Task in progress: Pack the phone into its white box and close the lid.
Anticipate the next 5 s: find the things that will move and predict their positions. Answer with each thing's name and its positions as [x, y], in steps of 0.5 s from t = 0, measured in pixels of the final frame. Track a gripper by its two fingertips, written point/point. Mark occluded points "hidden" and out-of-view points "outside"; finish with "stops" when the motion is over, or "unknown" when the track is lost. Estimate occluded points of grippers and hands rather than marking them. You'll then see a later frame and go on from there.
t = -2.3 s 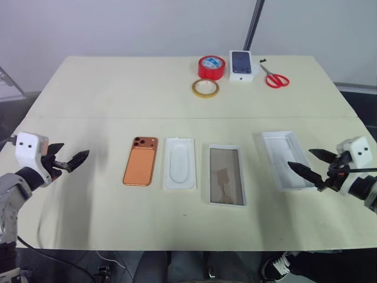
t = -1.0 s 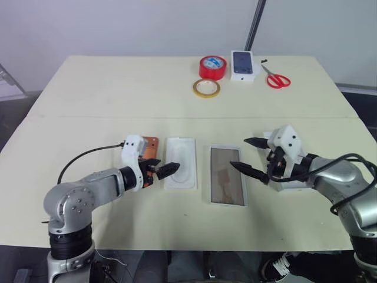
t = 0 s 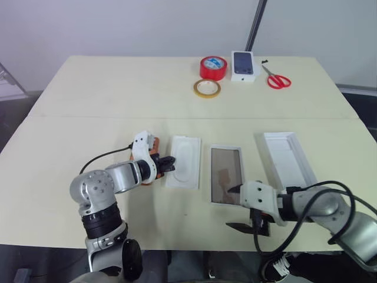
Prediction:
white moulded insert tray: [184, 162] [171, 142] [168, 139] [177, 146] [187, 153] [188, 154] [188, 154] [186, 154] [185, 154] [187, 155] [188, 155]
white box base with brown interior: [227, 175] [214, 168] [193, 157] [188, 154] [188, 154] [188, 154] [188, 154] [186, 154] [185, 154] [187, 155] [188, 156]
left gripper: [176, 159]/[175, 168] [162, 140]/[161, 149] [159, 138]/[158, 146] [170, 140]/[168, 148] [181, 142]/[177, 147] [153, 150]/[145, 146] [147, 166]/[135, 155] [135, 163]/[128, 161] [136, 161]/[130, 165] [146, 164]/[139, 168] [151, 164]/[143, 169]
right gripper: [225, 223]/[227, 191] [212, 200]/[214, 194] [193, 186]/[195, 171] [201, 174]/[204, 158] [215, 160]/[218, 148] [194, 144]/[195, 142] [182, 144]/[184, 142] [169, 151]/[170, 149] [153, 164]/[154, 161] [150, 169]/[151, 166] [151, 170]/[152, 167]

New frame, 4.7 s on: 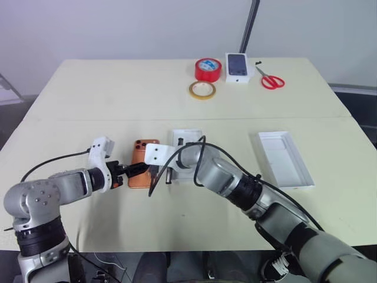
orange phone: [144, 163] [143, 162] [142, 162] [141, 160] [150, 155] [167, 154] [184, 153] [189, 153] [190, 153] [224, 164] [247, 173]
white box base with brown interior: [187, 156] [188, 156] [188, 156] [186, 155] [187, 156] [188, 155] [189, 155] [190, 155] [190, 154] [224, 165] [248, 174]
white box lid with orange phone picture: [285, 160] [286, 161] [285, 160] [284, 159] [285, 160] [286, 160] [287, 161] [289, 161] [289, 161] [293, 163] [292, 163]
left gripper: [150, 165]/[141, 169] [152, 164]/[144, 168] [151, 160]/[145, 166] [143, 161]/[139, 166] [149, 154]/[144, 159] [165, 149]/[160, 154] [182, 145]/[175, 150] [169, 150]/[166, 153] [175, 153]/[173, 156] [207, 163]/[205, 165] [224, 169]/[223, 171]
right gripper: [151, 169]/[152, 166] [151, 170]/[152, 167] [150, 170]/[152, 167] [154, 166]/[155, 163] [173, 157]/[175, 154] [198, 155]/[199, 152] [223, 152]/[224, 150] [217, 151]/[218, 149] [203, 155]/[204, 153] [237, 163]/[238, 161] [262, 173]/[266, 167]

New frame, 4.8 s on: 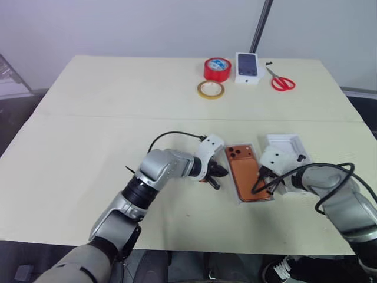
white box base with brown interior: [248, 174] [248, 174] [247, 173] [247, 173] [247, 173] [246, 173] hidden hidden hidden hidden [271, 164]
white box lid with orange phone picture: [293, 163] [291, 162] [291, 161] [293, 158] [246, 145] [214, 157] [231, 171] [259, 171] [262, 168] [265, 165] [270, 156]
left gripper: [229, 172]/[227, 174] [218, 164]/[217, 166] [208, 167]/[206, 169] [197, 176]/[196, 179] [182, 156]/[181, 158] [187, 150]/[186, 152] [204, 152]/[203, 155] [216, 150]/[214, 152] [215, 153]/[213, 156] [220, 159]/[219, 161] [223, 162]/[222, 164]
right gripper: [259, 172]/[260, 169] [265, 176]/[273, 163] [270, 173]/[277, 161] [274, 166]/[273, 162] [236, 151]/[233, 147] [210, 154]/[206, 148] [231, 157]/[227, 153] [263, 153]/[260, 150] [264, 153]/[261, 149] [266, 152]/[263, 148] [271, 141]/[267, 136]

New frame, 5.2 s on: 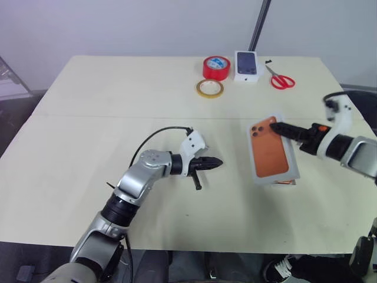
white box base with brown interior: [273, 159] [270, 157] [269, 156] [269, 156] [270, 157] [272, 157] [273, 157] [275, 157] [274, 157] [265, 157] [260, 159]
white box lid with orange phone picture: [273, 149] [258, 151] [253, 150] [253, 150] [264, 149] [272, 151] [273, 152] [274, 152] [272, 152] [266, 152] [261, 154]
left gripper: [223, 162]/[222, 164] [223, 162]/[221, 163] [224, 154]/[223, 156] [229, 147]/[227, 149] [244, 147]/[243, 148] [255, 152]/[253, 153] [256, 156]/[254, 157] [259, 160]/[257, 162] [245, 156]/[244, 158] [247, 158]/[245, 160] [240, 158]/[239, 160]
right gripper: [274, 130]/[270, 124] [289, 130]/[282, 116] [281, 140]/[279, 136] [278, 149]/[278, 146] [283, 152]/[284, 149] [289, 154]/[289, 152] [289, 156]/[290, 153] [289, 157]/[290, 154] [296, 153]/[297, 150] [285, 158]/[286, 155] [282, 160]/[283, 157]

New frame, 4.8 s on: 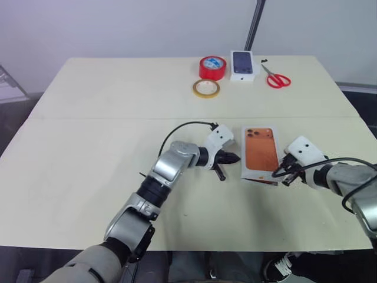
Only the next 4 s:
left gripper: [241, 158]/[239, 160] [240, 157]/[238, 159] [242, 159]/[240, 161] [241, 162]/[240, 163] [244, 155]/[243, 157] [248, 158]/[246, 159] [204, 143]/[202, 145] [150, 137]/[148, 139] [131, 143]/[130, 145]
right gripper: [281, 161]/[282, 158] [284, 159]/[285, 156] [280, 162]/[281, 159] [279, 166]/[280, 164] [280, 166]/[281, 164] [274, 175]/[275, 173] [276, 153]/[277, 151] [283, 136]/[283, 134] [280, 139]/[280, 136]

